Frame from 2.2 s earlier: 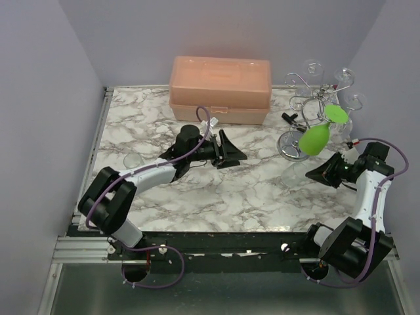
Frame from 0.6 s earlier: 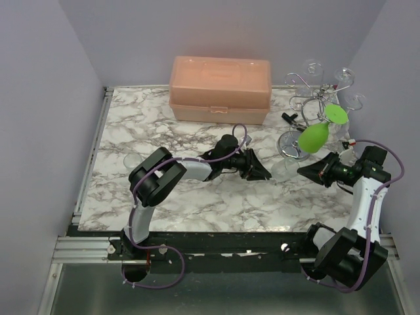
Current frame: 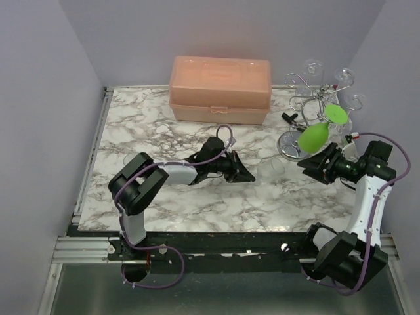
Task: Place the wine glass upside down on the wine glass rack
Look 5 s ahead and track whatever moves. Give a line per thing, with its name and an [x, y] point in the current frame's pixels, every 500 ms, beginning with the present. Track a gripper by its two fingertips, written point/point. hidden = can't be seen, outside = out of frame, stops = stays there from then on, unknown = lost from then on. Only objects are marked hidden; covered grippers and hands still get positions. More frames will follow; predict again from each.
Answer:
clear wine glass: [269, 171] [246, 161] [239, 157] [249, 150] [269, 140] [290, 132] [301, 126] [306, 121] [306, 119] [304, 118] [301, 116]
robot's left gripper: [255, 179]/[255, 179] [234, 162]/[234, 162] [216, 146]/[216, 146] [237, 139]/[237, 139] [264, 126]/[264, 126] [288, 121]/[288, 121] [301, 114]/[301, 114] [304, 110]/[304, 110] [306, 110]/[306, 110] [302, 102]/[302, 102] [300, 100]/[300, 100]
robot's right gripper: [299, 163]/[304, 171] [304, 160]/[312, 164] [305, 155]/[313, 155] [313, 138]/[321, 135] [329, 100]/[336, 99] [335, 87]/[339, 89] [333, 90]/[335, 94] [331, 91]/[333, 95] [330, 90]/[331, 96] [331, 87]/[332, 93] [332, 86]/[332, 92]

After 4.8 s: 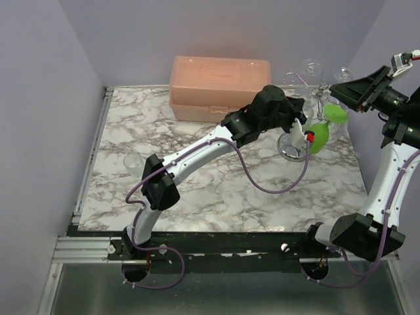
clear wine glass: [303, 117] [298, 114] [295, 111] [292, 112] [289, 115] [289, 116] [291, 117] [293, 117] [292, 115] stops
robot's left gripper: [301, 101]/[301, 101] [297, 97]/[297, 97] [294, 94]/[294, 94] [290, 94]/[290, 94] [285, 98]/[285, 98] [288, 101]/[288, 101] [292, 104]/[292, 104] [295, 104]/[294, 105] [299, 103]/[297, 108] [302, 104]/[298, 118] [286, 103]/[288, 129]

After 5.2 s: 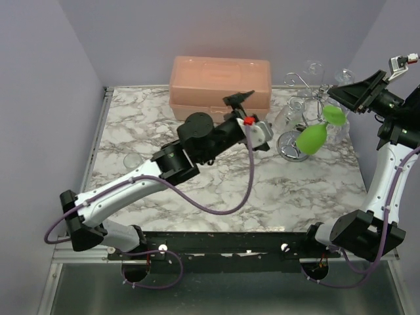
ribbed clear wine glass: [135, 165] [135, 165] [135, 165] [136, 166] [143, 164] [170, 143] [205, 110] [228, 81] [235, 60] [240, 51] [244, 54]
robot's left gripper: [255, 93]/[271, 123] [156, 132]/[177, 129] [132, 161]/[141, 149] [127, 170]/[131, 165] [133, 166]/[133, 166] [153, 147]/[153, 147] [195, 113]/[195, 113] [215, 77]/[215, 77] [222, 64]/[222, 64] [227, 50]/[227, 50] [235, 55]/[235, 55]
robot's right gripper: [330, 90]/[331, 94] [329, 93]/[334, 93] [328, 95]/[334, 95] [328, 96]/[334, 95] [327, 97]/[333, 96] [326, 98]/[331, 97] [294, 100]/[296, 94] [276, 83]/[272, 83] [279, 68]/[270, 71] [285, 51]/[272, 59] [275, 51]/[263, 57]

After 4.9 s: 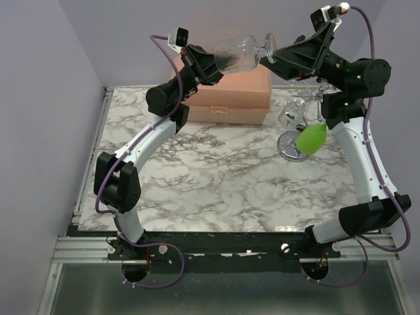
ribbed clear wine glass: [243, 54] [249, 56] [252, 53] [249, 44] [243, 41] [232, 51] [236, 56] stops
robot's left gripper: [233, 54]/[233, 54] [238, 55]/[238, 55] [242, 52]/[242, 52] [240, 44]/[240, 44] [231, 44]/[231, 44] [222, 56]/[222, 56] [226, 64]/[226, 64] stops
robot's right gripper: [274, 52]/[261, 59] [275, 52]/[266, 56] [278, 49]/[269, 53] [285, 42]/[265, 47] [265, 89]/[266, 64] [264, 79]/[279, 54] [244, 75]/[257, 60] [250, 61]/[260, 52] [254, 50]/[263, 42] [255, 46]/[261, 40] [255, 45]/[261, 39]

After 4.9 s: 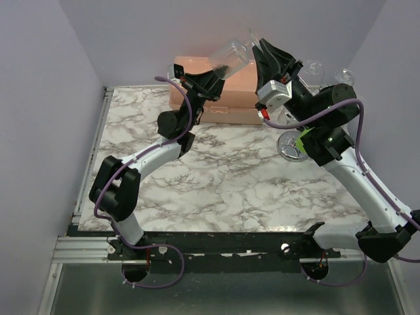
ribbed clear wine glass: [234, 56] [234, 56] [234, 57] [235, 56] [244, 66] [260, 82] [268, 92] [273, 98] [278, 96] [281, 95] [283, 97]
robot's left gripper: [225, 64]/[225, 64] [226, 65]/[226, 65] [229, 71]/[221, 67] [230, 83]/[219, 77] [209, 105]/[199, 99] [184, 123]/[178, 118] [184, 133]/[180, 127] [183, 135]/[178, 129] [184, 134]/[179, 128] stops
robot's right gripper: [255, 45]/[261, 39] [255, 44]/[258, 42] [251, 42]/[253, 40] [250, 42]/[251, 40] [258, 43]/[260, 41] [272, 63]/[273, 62] [275, 75]/[276, 73] [281, 82]/[282, 81] [287, 81]/[288, 80] [291, 80]/[292, 78] [291, 82]/[292, 81]

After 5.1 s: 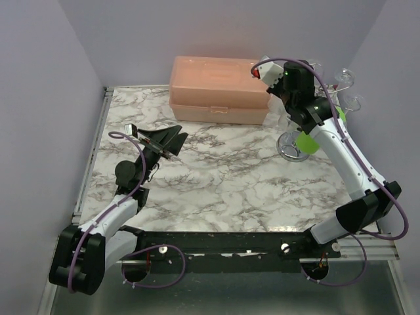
ribbed clear wine glass: [283, 97] [285, 96] [287, 96] [287, 96] [287, 95] [288, 95] [290, 96] [293, 99] stops
robot's right gripper: [292, 82]/[293, 81] [293, 82]/[294, 80] [294, 78]/[295, 77] [295, 77]/[296, 75] [291, 73]/[292, 71] [285, 70]/[286, 69] [282, 74]/[283, 72] [283, 78]/[284, 77] [283, 80]/[284, 79] stops

